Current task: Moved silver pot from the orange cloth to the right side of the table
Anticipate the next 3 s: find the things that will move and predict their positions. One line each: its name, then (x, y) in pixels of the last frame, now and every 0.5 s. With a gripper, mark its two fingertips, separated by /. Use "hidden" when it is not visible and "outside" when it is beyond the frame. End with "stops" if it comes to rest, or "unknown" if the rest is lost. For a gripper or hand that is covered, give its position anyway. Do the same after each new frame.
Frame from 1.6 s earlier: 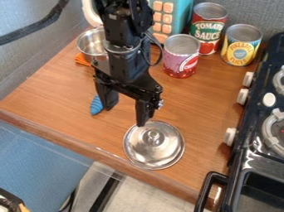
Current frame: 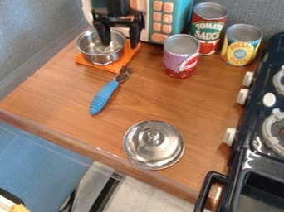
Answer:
silver pot: (101, 46) (101, 48) (101, 49) (126, 63) (161, 84) (185, 96) (188, 94)
black robot gripper: (106, 46)/(134, 48) (112, 53)/(130, 56) (119, 52)/(128, 57) (148, 67)/(155, 73) (185, 93)/(192, 98) (206, 108)/(214, 113) (209, 108)/(217, 114)

